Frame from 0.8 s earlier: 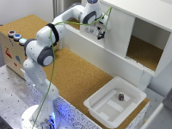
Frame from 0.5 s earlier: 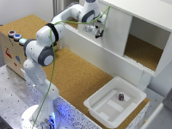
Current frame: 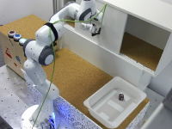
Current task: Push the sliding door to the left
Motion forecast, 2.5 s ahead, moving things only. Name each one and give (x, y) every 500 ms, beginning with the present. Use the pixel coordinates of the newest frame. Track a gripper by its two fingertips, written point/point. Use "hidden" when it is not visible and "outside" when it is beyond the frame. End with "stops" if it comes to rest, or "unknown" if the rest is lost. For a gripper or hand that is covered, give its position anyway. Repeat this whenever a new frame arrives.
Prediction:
white sliding door: (100, 24) (92, 20) (86, 17) stops
gripper: (95, 25)/(92, 25) (88, 21)/(85, 21) (85, 17)/(76, 16) (85, 17)/(76, 16) (83, 20)/(74, 19) (83, 23)/(74, 21)

